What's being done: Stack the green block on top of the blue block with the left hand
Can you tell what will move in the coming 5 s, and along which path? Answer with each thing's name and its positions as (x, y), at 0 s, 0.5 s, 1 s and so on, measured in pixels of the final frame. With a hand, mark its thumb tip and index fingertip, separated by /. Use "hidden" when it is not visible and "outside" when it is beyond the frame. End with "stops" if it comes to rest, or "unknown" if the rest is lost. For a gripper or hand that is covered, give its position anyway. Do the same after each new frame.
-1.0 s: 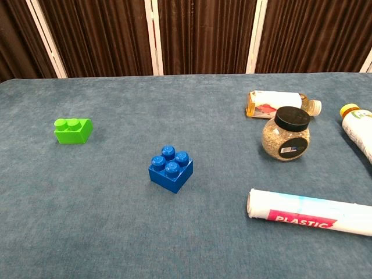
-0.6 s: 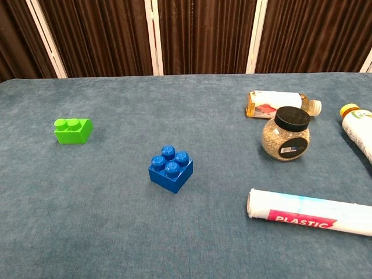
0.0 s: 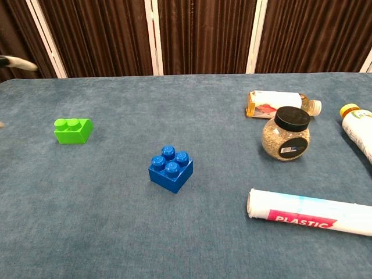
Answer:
green block: (74, 131) (74, 131) (74, 131) (72, 131) (106, 124) (143, 141) (163, 149) (166, 154) (169, 159) stops
left robot hand: (3, 125)/(37, 68) (48, 137)/(74, 91) (71, 140)/(93, 102) (75, 138)/(84, 115) (105, 134)/(123, 106) (137, 152)/(163, 125) (155, 162)/(183, 137) (160, 167)/(187, 143) (164, 174)/(191, 149) (152, 150)/(207, 101) (33, 91)/(67, 22)

